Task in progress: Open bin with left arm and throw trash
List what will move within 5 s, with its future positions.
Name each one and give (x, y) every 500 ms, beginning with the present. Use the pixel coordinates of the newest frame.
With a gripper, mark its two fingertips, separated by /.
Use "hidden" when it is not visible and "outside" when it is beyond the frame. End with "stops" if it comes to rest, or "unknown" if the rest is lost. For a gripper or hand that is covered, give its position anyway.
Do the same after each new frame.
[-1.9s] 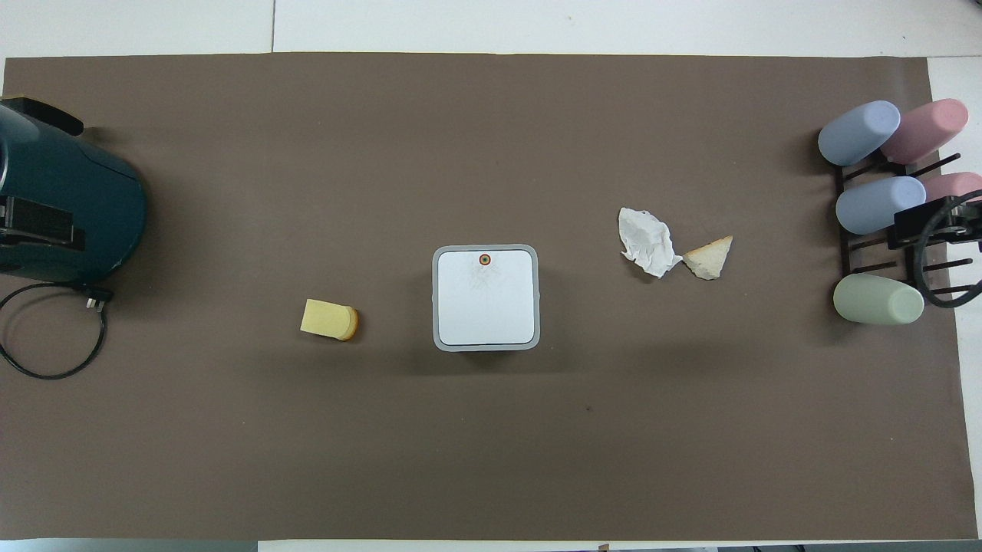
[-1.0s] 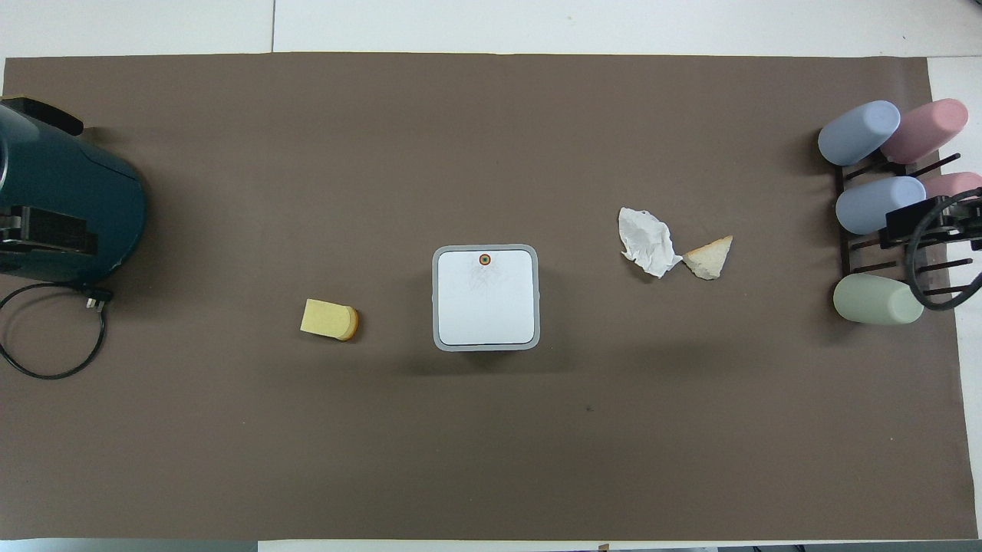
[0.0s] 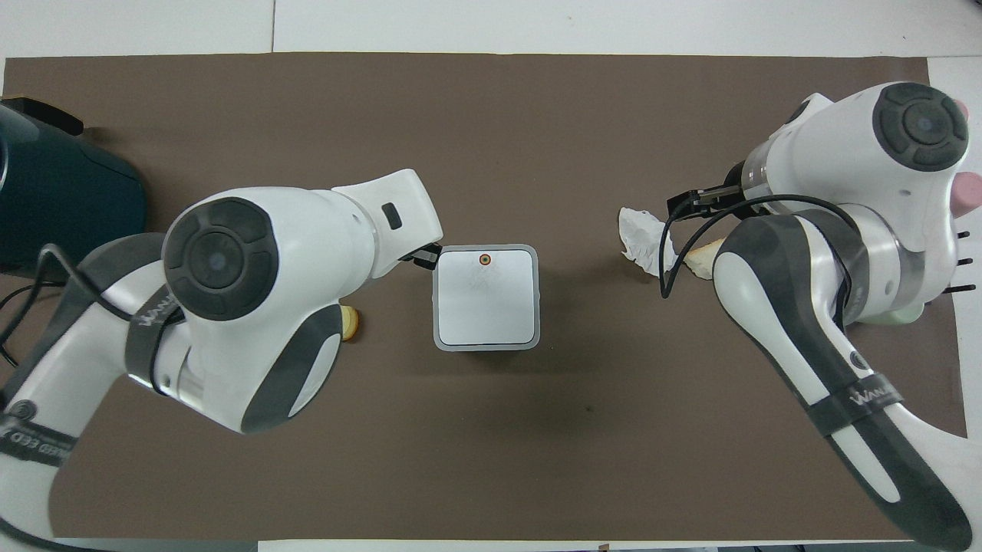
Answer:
crumpled white tissue: (648, 242) (648, 242) (648, 240) (648, 231) (617, 208) (509, 254) (472, 290) stops
yellow cake piece: (330, 319) hidden hidden (330, 319) (330, 319) (330, 319) (330, 319) (330, 319) (332, 321) (337, 317) (366, 285)
robot's left gripper: (408, 229)/(408, 228) (475, 240)/(474, 240) (480, 257)/(479, 257) (415, 298)/(414, 297) (293, 283)/(278, 281) (229, 253)/(158, 261) (250, 263)/(180, 269) (336, 291)/(278, 294) (349, 312)/(314, 314) (349, 290)/(343, 291) (363, 230)/(357, 232)
robot's right gripper: (740, 203)/(679, 212) (700, 236)/(647, 240) (678, 236)/(637, 239) (651, 237)/(649, 237) (638, 205)/(637, 205) (495, 244)/(494, 244) (485, 294)/(483, 293) (519, 280)/(475, 261) (687, 194)/(623, 195) (723, 225)/(668, 237) (735, 245)/(684, 260)

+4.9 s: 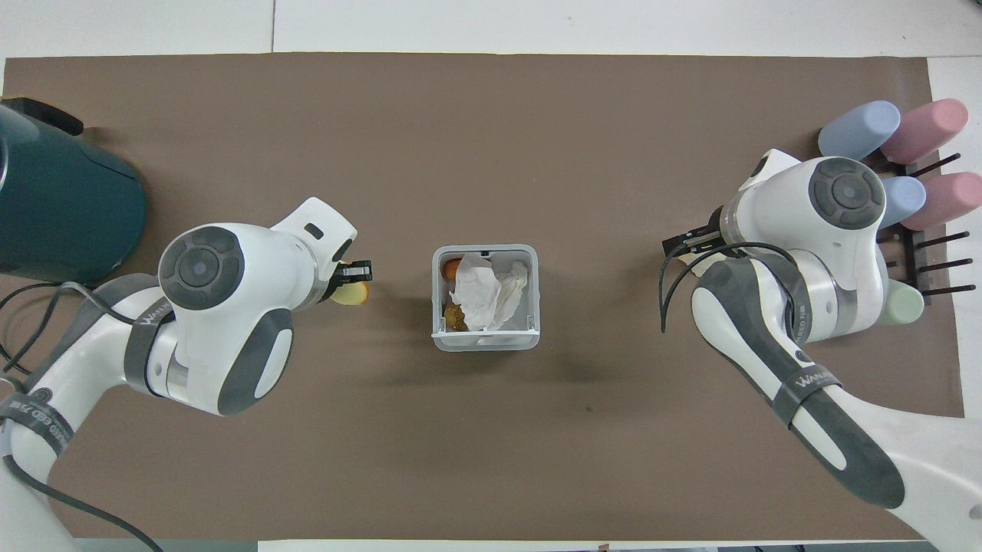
yellow cake piece: (342, 287) (431, 280) (451, 290) hidden hidden (500, 279) (500, 279) hidden hidden hidden (499, 282)
triangular bread piece: hidden (707, 255) (710, 250) (714, 245) (719, 222) (694, 196) hidden hidden hidden (464, 318) (463, 322)
robot's left gripper: (354, 237)/(348, 239) (438, 260)/(431, 262) (484, 274)/(455, 282) (502, 272)/(441, 288) (496, 264)/(435, 282) (336, 225)/(273, 240) (185, 216)/(112, 218) (103, 222)/(19, 223) (94, 245)/(7, 244) (95, 255)/(9, 255) (93, 256)/(7, 256)
robot's right gripper: (734, 240)/(682, 255) (738, 257)/(689, 273) (728, 267)/(701, 276) (721, 266)/(717, 267) (729, 247)/(727, 247) (673, 224)/(670, 224) (519, 236)/(516, 235) (474, 275)/(472, 274) (469, 310)/(466, 308) (501, 303)/(464, 271) (682, 205)/(623, 195)

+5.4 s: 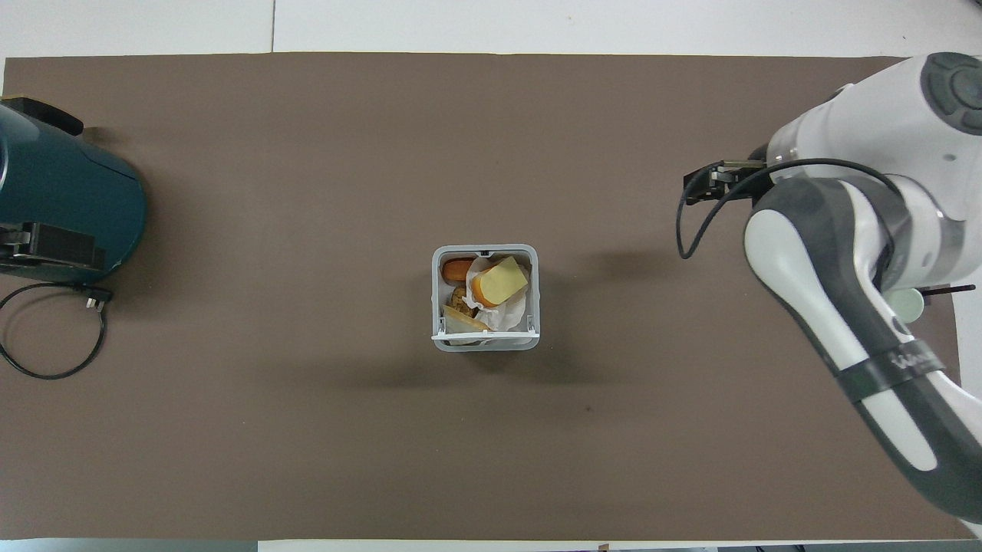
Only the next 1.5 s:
robot's right gripper: (826, 211)/(758, 210) (927, 241)/(848, 234) (934, 238)/(855, 235) (936, 233)/(856, 231)

